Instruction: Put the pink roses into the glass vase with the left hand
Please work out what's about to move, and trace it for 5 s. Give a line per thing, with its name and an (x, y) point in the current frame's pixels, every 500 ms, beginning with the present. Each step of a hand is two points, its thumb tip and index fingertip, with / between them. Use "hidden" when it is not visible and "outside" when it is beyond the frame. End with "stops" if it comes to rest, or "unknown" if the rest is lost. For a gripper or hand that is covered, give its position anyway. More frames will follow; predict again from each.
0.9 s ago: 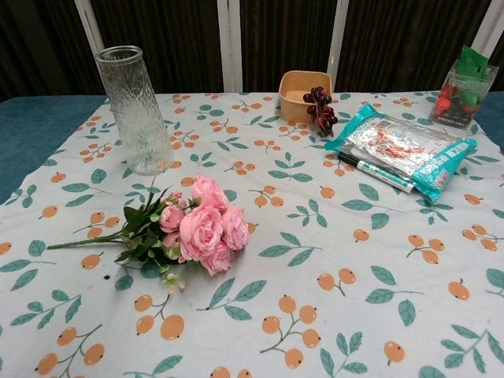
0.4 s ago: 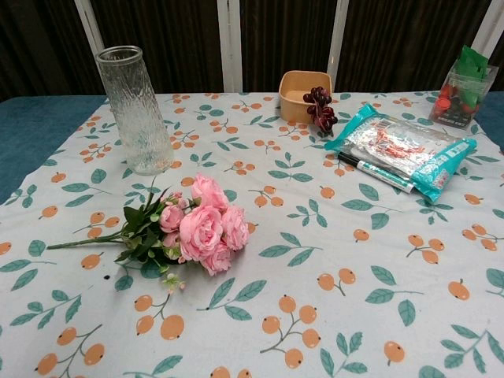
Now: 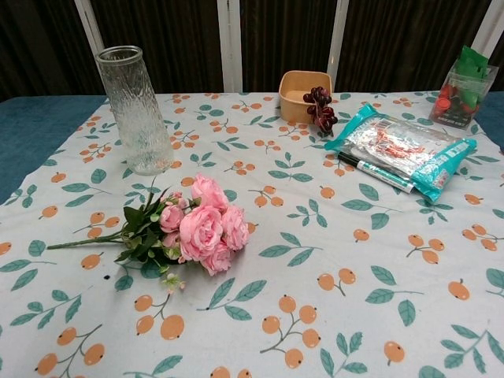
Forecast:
pink rose bouquet: (176, 231) (176, 231) (176, 231) (176, 232) (178, 211) (185, 138) (106, 3) (106, 2) (119, 3) (123, 4) (125, 6)
left robot hand: outside (34, 233)/(68, 135) (124, 258)/(153, 167) (165, 260)/(192, 189) (174, 234)/(197, 178) (194, 191)/(213, 132) outside outside outside outside outside

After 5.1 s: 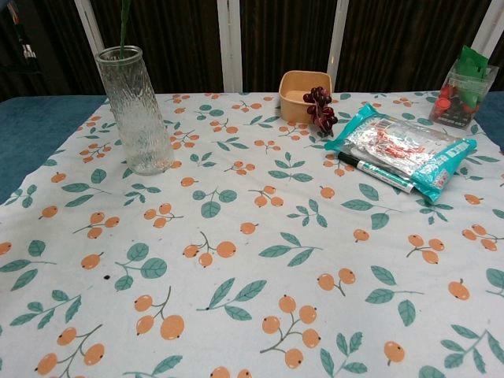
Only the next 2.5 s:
pink rose bouquet: (126, 6) (118, 12) (109, 22) (95, 30) (84, 33) (84, 33)
left robot hand: outside outside (117, 13)/(94, 2) (112, 30)/(79, 6) outside outside

